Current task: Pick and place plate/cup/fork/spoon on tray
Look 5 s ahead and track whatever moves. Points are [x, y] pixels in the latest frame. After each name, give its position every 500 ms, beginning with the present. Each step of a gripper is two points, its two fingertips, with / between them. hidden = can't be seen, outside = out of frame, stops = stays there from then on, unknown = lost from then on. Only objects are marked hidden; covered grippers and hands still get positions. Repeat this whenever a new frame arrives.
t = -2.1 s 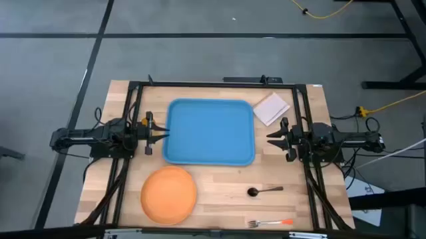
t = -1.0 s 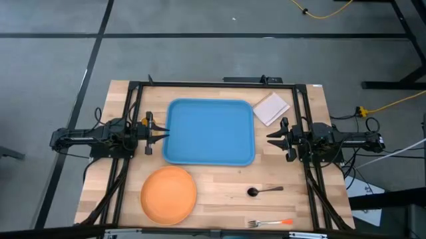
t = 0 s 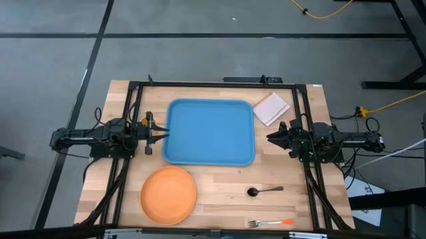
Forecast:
robot's left gripper: [170, 131]/[170, 135] [170, 128]/[170, 132] [160, 114]/[161, 117] [152, 105]/[152, 108] [163, 103]/[165, 107] [163, 113]/[164, 117] [153, 120]/[156, 122] [150, 123]/[153, 125] [152, 123]/[155, 125] stops

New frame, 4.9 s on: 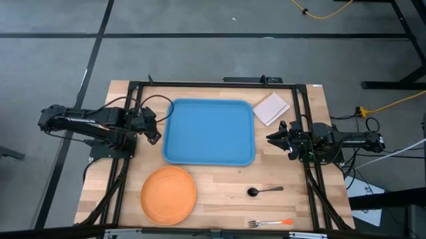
robot's left gripper: [153, 124]/[155, 127] [152, 124]/[154, 127] [152, 129]/[154, 131] [163, 125]/[163, 125] [179, 108]/[179, 108] [180, 109]/[180, 109] [183, 109]/[185, 111] [182, 99]/[183, 101] [158, 139]/[159, 142] [164, 165]/[164, 167] [159, 165]/[160, 167]

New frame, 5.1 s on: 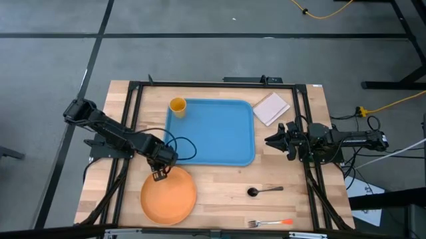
orange plate: [168, 195] [168, 195] [169, 195] [169, 196] [169, 196] [169, 197] [169, 198] [169, 199] [188, 196] [218, 155] [217, 129]
robot's left gripper: [159, 165]/[160, 168] [163, 166]/[164, 169] [168, 167]/[168, 169] [171, 162]/[171, 164] [166, 167]/[167, 169] [166, 169]/[167, 172] [169, 169]/[169, 172] [168, 171]/[168, 172] [181, 168]/[181, 168] [203, 130]/[203, 130] [200, 110]/[200, 110]

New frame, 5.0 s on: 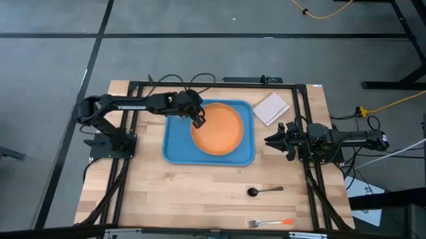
robot's left gripper: [200, 110]/[200, 110] [200, 112]/[200, 113] [198, 113]/[199, 114] [208, 144]/[208, 145] [180, 175]/[180, 177] [173, 176]/[173, 178] [164, 177]/[164, 179] [167, 164]/[167, 166] [167, 147]/[166, 150] [171, 142]/[170, 144] [172, 139]/[172, 141]

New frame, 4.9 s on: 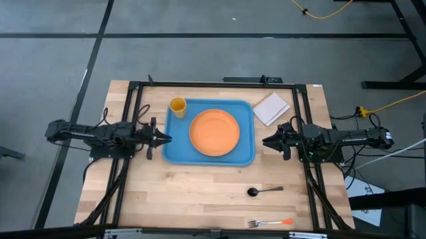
robot's right gripper: [263, 144]/[263, 141] [263, 140]/[263, 137] [328, 161]/[324, 156] [275, 178]/[270, 174] [263, 186]/[260, 181] [259, 179]/[259, 174] [265, 181]/[264, 177] [259, 201]/[257, 197] [258, 220]/[256, 215] [264, 199]/[264, 194] [266, 193]/[267, 188]

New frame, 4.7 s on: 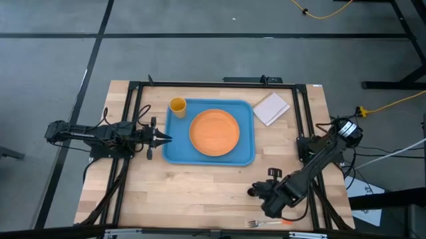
robot's right gripper: [266, 196]/[266, 191] [267, 192]/[267, 187] [263, 192]/[263, 187] [263, 193]/[264, 188] [261, 194]/[261, 189] [265, 193]/[265, 188] [265, 193]/[266, 188] [264, 191]/[264, 191] [251, 184]/[251, 184] [253, 156]/[253, 156] [245, 146]/[245, 146]

